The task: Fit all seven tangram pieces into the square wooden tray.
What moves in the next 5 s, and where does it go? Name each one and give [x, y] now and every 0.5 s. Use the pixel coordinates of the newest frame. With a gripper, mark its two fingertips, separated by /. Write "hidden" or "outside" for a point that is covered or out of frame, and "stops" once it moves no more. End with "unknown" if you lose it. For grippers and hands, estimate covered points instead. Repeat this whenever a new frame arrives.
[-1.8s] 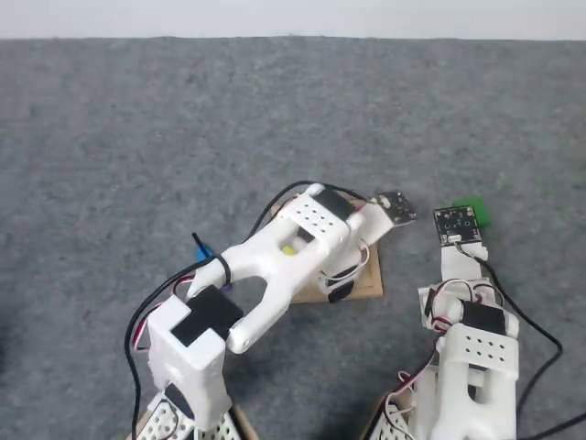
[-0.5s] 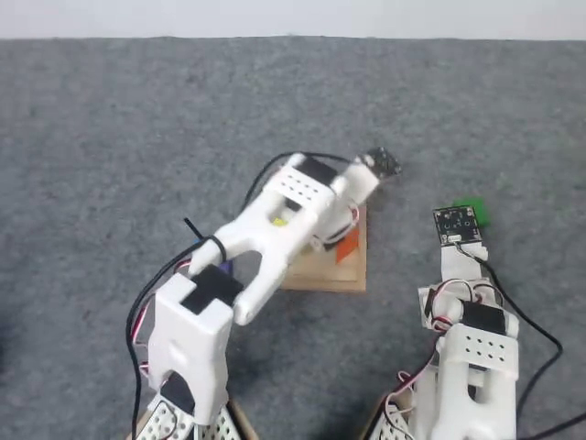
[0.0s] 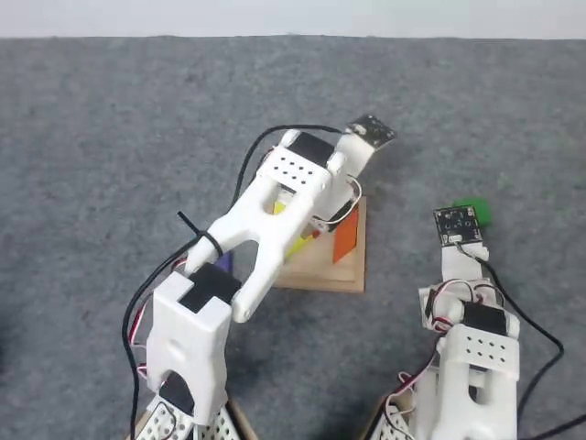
small tan triangle: hidden [334, 244] [326, 258] [320, 266] [314, 257] [305, 241] [296, 228] [299, 230] [298, 230] [290, 223] [283, 215]
left gripper: [314, 216]/[321, 222] [341, 225]/[348, 229] [334, 235]/[341, 239] [329, 251]/[336, 256] [320, 249]/[327, 255] [308, 232]/[315, 237] [300, 219]/[308, 224] [301, 224]/[308, 229] [299, 222]/[307, 228] [290, 216]/[298, 221] [281, 207]/[289, 212]

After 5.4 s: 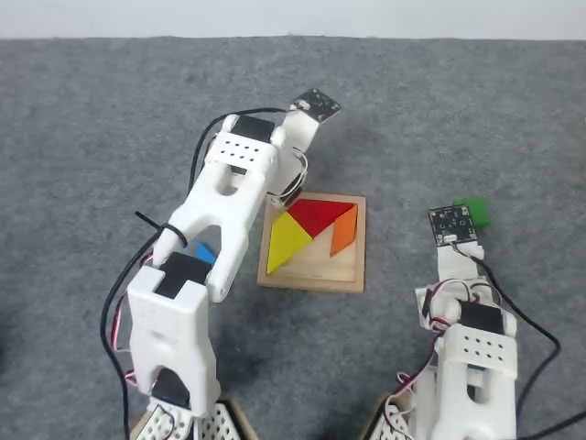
small tan triangle: [278, 207] [278, 206] [275, 215] [278, 227] [284, 233] [291, 239] [297, 245] [301, 258] [311, 259] [315, 257] [316, 255]
left gripper: [272, 198]/[279, 203] [264, 191]/[271, 197] [267, 204]/[274, 209] [281, 213]/[289, 219] [286, 224]/[294, 229] [289, 235]/[296, 240] [292, 246]/[300, 251] [303, 255]/[310, 260] [317, 249]/[324, 254] [321, 252]/[329, 257] [323, 255]/[330, 261]

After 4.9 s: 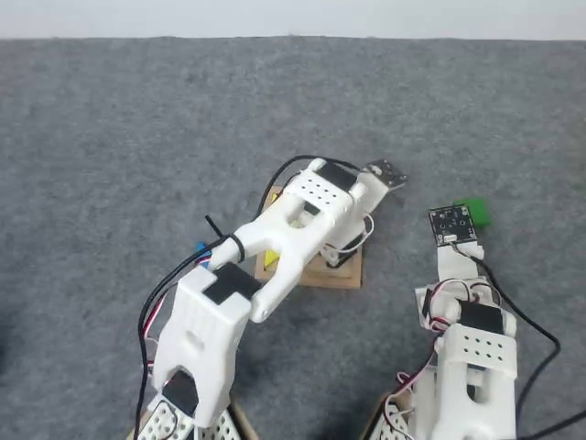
small tan triangle: [317, 256] [310, 252] [309, 251] [309, 251] [309, 251] hidden hidden [330, 233] stops
left gripper: [323, 257]/[331, 262] [322, 248]/[330, 254] [281, 242]/[288, 247] [281, 246]/[288, 252] [280, 250]/[287, 256] [298, 246]/[306, 252] [317, 242]/[324, 247] [301, 238]/[309, 244] [209, 254]/[218, 256] [185, 259]/[194, 261] [185, 260]/[194, 262]
right gripper: [442, 307]/[453, 306] [442, 307]/[453, 306] [442, 307]/[453, 306] [442, 307]/[453, 306] [442, 307]/[453, 306] [442, 307]/[453, 306] [442, 307]/[453, 306] [442, 307]/[453, 306] [447, 267]/[474, 259] [452, 227]/[485, 216] [455, 218]/[486, 208]

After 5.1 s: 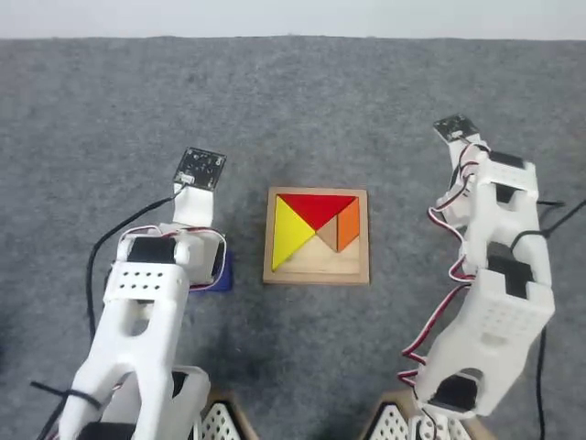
left gripper: [185, 260]/[194, 262] [180, 260]/[190, 262] [176, 260]/[185, 262] [159, 264]/[168, 265] [149, 270]/[158, 270] [150, 270]/[159, 270] [152, 269]/[161, 269] [150, 263]/[161, 264] [161, 259]/[183, 269] [170, 257]/[196, 270] [174, 255]/[201, 269]
right gripper: [455, 217]/[486, 208] [416, 230]/[445, 219] [376, 243]/[404, 230] [324, 261]/[349, 244] [301, 271]/[323, 250] [305, 263]/[327, 242] [309, 263]/[333, 241] [336, 256]/[364, 239] [385, 287]/[414, 274] [407, 304]/[436, 292] [407, 304]/[436, 292]

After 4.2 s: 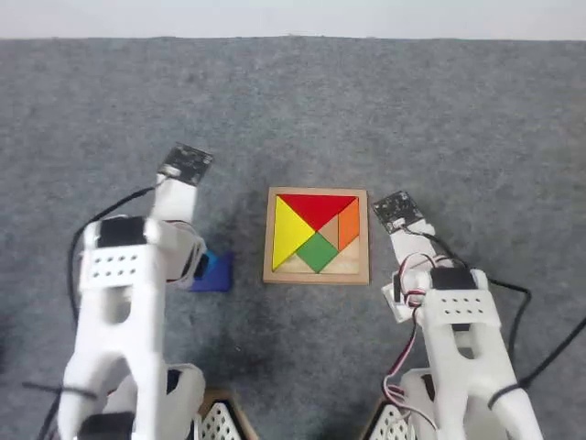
small light blue triangle: [204, 259] [200, 262] [196, 264] [191, 266] [193, 250] [194, 234] [192, 237] [190, 240] [186, 244] [180, 254] [174, 264]
dark blue triangle: [217, 278] [217, 278] [218, 278] [218, 279] [224, 288] [231, 297] stops
left gripper: [168, 258]/[193, 271] [172, 256]/[198, 270] [176, 255]/[202, 268] [179, 253]/[207, 267] [178, 247]/[201, 258] [177, 241]/[195, 250] [178, 238]/[196, 248] [179, 236]/[198, 245] [179, 236]/[198, 246] [169, 246]/[194, 260] [160, 257]/[190, 275]

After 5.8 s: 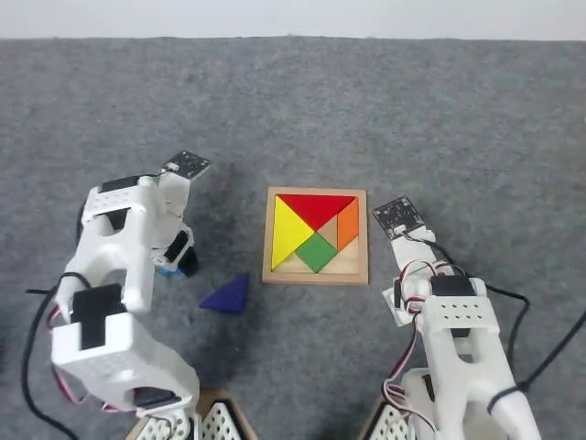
small light blue triangle: [170, 266] [174, 142] [178, 43] stops
dark blue triangle: [231, 297] [231, 297] [231, 297] [230, 297] [229, 296] [198, 298] [159, 300] [121, 302] [116, 310] hidden [103, 303]
left gripper: [162, 258]/[190, 274] [154, 232]/[173, 243] [154, 218]/[167, 225] [181, 251]/[202, 265] [208, 283]/[238, 305] [183, 292]/[214, 312] [145, 294]/[175, 310] [107, 297]/[136, 308] [99, 304]/[134, 314] [95, 296]/[131, 303] [96, 291]/[129, 298]

